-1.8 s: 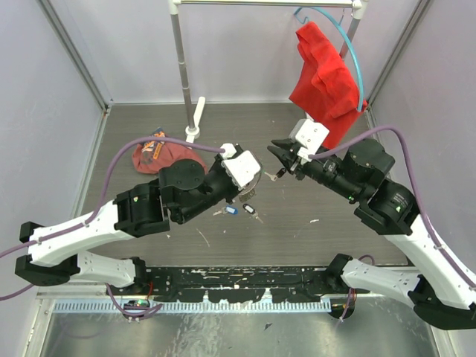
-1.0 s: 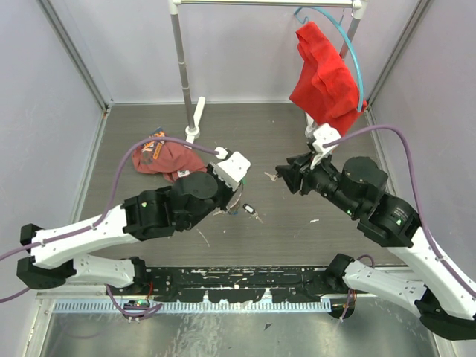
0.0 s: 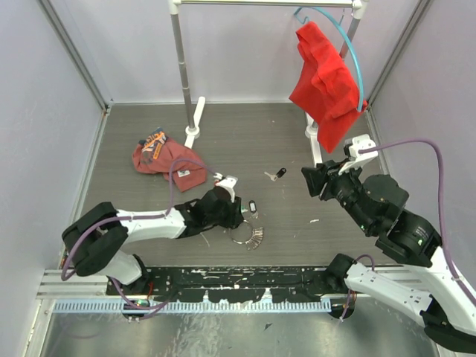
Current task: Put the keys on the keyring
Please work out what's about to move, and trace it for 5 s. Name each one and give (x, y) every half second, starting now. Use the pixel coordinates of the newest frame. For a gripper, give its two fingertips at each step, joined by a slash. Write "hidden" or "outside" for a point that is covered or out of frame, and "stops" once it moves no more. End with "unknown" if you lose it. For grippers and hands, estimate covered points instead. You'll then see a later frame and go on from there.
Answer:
large metal keyring with clips and green tag: (245, 232) (245, 232) (245, 232) hidden hidden hidden hidden (242, 216) (237, 221) (240, 213) (242, 215)
robot's left gripper: (234, 215)/(242, 218) (199, 203)/(218, 205) (174, 194)/(194, 193) (174, 196)/(194, 196) (174, 197)/(195, 197) (174, 197)/(195, 197) (176, 182)/(198, 185) (193, 162)/(212, 184) (204, 168)/(219, 199) (226, 177)/(236, 211) (244, 192)/(249, 219)
robot's right gripper: (302, 168)/(315, 164) (271, 196)/(281, 193) (245, 246)/(252, 243) (242, 251)/(250, 248) (245, 250)/(251, 249) (248, 249)/(249, 249) (246, 232)/(246, 232) (254, 213)/(254, 213) (252, 201)/(252, 201) (248, 204)/(248, 204) (251, 208)/(251, 208)

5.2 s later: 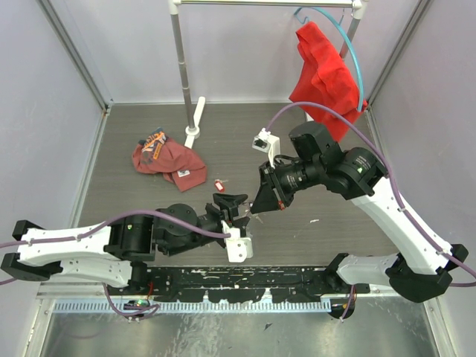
robot's left gripper: (247, 196)/(250, 217) (250, 203)/(251, 215) (250, 207)/(251, 212) (251, 208)/(251, 211) (250, 206)/(251, 211) (248, 205)/(248, 208) (250, 209)/(250, 210) (251, 207)/(251, 212) (252, 210)/(252, 211) (251, 208)/(251, 210) (248, 207)/(248, 208)
robot's right gripper: (253, 210)/(253, 210) (252, 212)/(252, 212) (253, 213)/(253, 213) (253, 214)/(253, 214) (253, 213)/(253, 213) (253, 213)/(253, 213) (255, 215)/(255, 215) (256, 215)/(256, 215) (256, 215)/(256, 215) (262, 207)/(265, 203) (287, 189)/(293, 184)

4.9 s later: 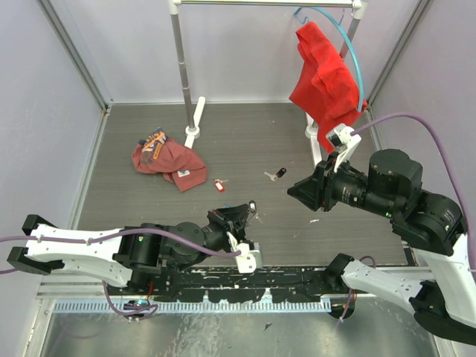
large metal keyring with clips and green tag: (248, 214) (243, 210) (233, 205) (229, 203) (227, 203) (227, 202) (227, 202) (228, 202) (235, 202) (242, 204) (242, 208)
key with black tag: (276, 175) (276, 175) hidden (276, 175) (276, 175) (276, 175) (277, 174) (273, 160) (272, 166) (261, 169) (255, 179)
robot's left gripper: (248, 207)/(248, 208) (244, 201)/(244, 203) (230, 196)/(231, 198) (226, 196)/(227, 198) (224, 196)/(225, 197) (224, 195)/(225, 196) (224, 195)/(224, 196) (225, 196)/(226, 197) (232, 192)/(233, 193) (240, 193)/(241, 195) (242, 199)/(242, 200)
robot's right gripper: (287, 189)/(293, 184) (276, 194)/(283, 192) (269, 198)/(277, 196) (277, 177)/(284, 179) (276, 176)/(282, 179) (276, 174)/(279, 176) (277, 175)/(277, 175) (275, 158)/(275, 158) (275, 158)/(275, 158) (264, 162)/(264, 162) (251, 179)/(251, 179)

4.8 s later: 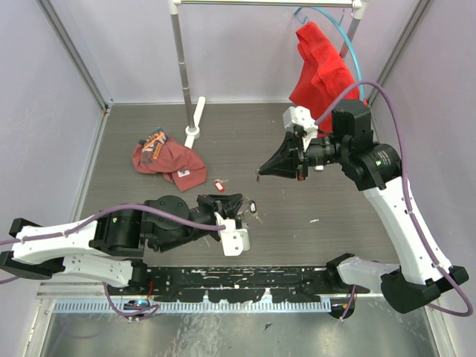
key with black tag: (258, 176) (248, 185) (248, 193) (245, 200) (245, 203) (245, 205) (246, 207) (247, 208) (248, 208) hidden hidden
robot's left gripper: (242, 197)/(242, 199) (240, 200)/(241, 202) (240, 199)/(240, 201) (242, 202)/(242, 204) (242, 202)/(242, 204) (242, 202)/(243, 204) (243, 205)/(243, 206) (243, 206)/(243, 208) (243, 206)/(243, 207) (236, 200)/(236, 202) (234, 202)/(234, 203)
robot's right gripper: (259, 171)/(259, 171) (249, 179)/(249, 179) (250, 187)/(250, 187) (247, 195)/(247, 195) (245, 199)/(245, 199) (245, 201)/(245, 201) (246, 203)/(246, 203) (248, 208)/(248, 208) (250, 207)/(250, 207) (262, 195)/(262, 195) (280, 210)/(288, 210)

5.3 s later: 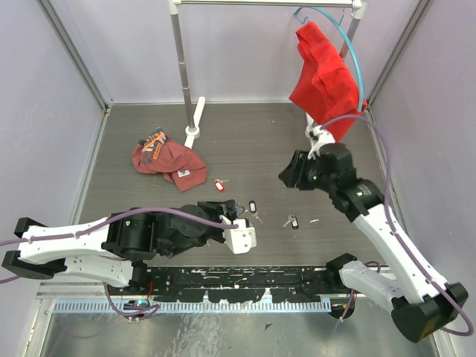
large metal keyring with clips and green tag: (238, 209) (238, 205) (239, 201) (239, 201) (237, 200) (232, 200) (230, 200) (230, 200) (230, 197) stops
robot's left gripper: (234, 202)/(234, 204) (235, 195)/(235, 197) (235, 194)/(235, 196) (235, 194)/(236, 196) (235, 194)/(235, 195) (231, 188)/(234, 200) (231, 186)/(236, 200) (233, 192)/(234, 194) stops
robot's right gripper: (280, 176)/(291, 177) (247, 184)/(257, 181) (241, 190)/(248, 188) (239, 192)/(242, 191) (238, 193)/(238, 193) (236, 193)/(236, 193) (235, 190)/(235, 190) (235, 189)/(235, 189) (236, 189)/(239, 186) (261, 166)/(272, 165) (289, 205)/(300, 207)

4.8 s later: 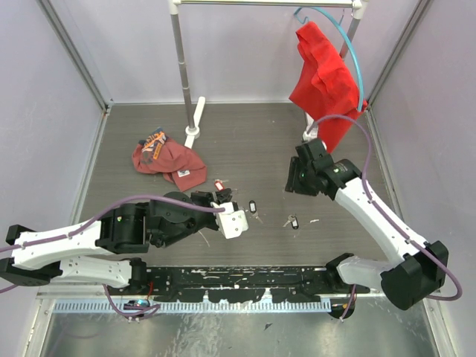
large metal keyring with clips and green tag: (231, 193) (232, 195) (232, 195) (232, 195) (232, 195) (233, 195) (239, 197) (244, 203) (245, 207) stops
key with black tag: (292, 222) (292, 222) (292, 222) (292, 222) (292, 222) (289, 180) (278, 178) (261, 188) (247, 198) (247, 203) (246, 208)
robot's left gripper: (231, 192)/(231, 192) (232, 193)/(232, 193) (232, 193)/(232, 193) (231, 194)/(231, 194) (230, 194)/(230, 194) (231, 193)/(231, 193) (239, 195)/(239, 195) (244, 202)/(244, 202) (243, 206)/(243, 206) stops
robot's right gripper: (287, 189)/(298, 191) (291, 214)/(299, 217) (292, 213)/(299, 215) (295, 215)/(298, 216) (296, 215)/(296, 215) (295, 173)/(295, 173) (280, 170)/(280, 170) (263, 180)/(263, 180) (248, 191)/(248, 191) (249, 196)/(249, 196) (248, 202)/(248, 202)

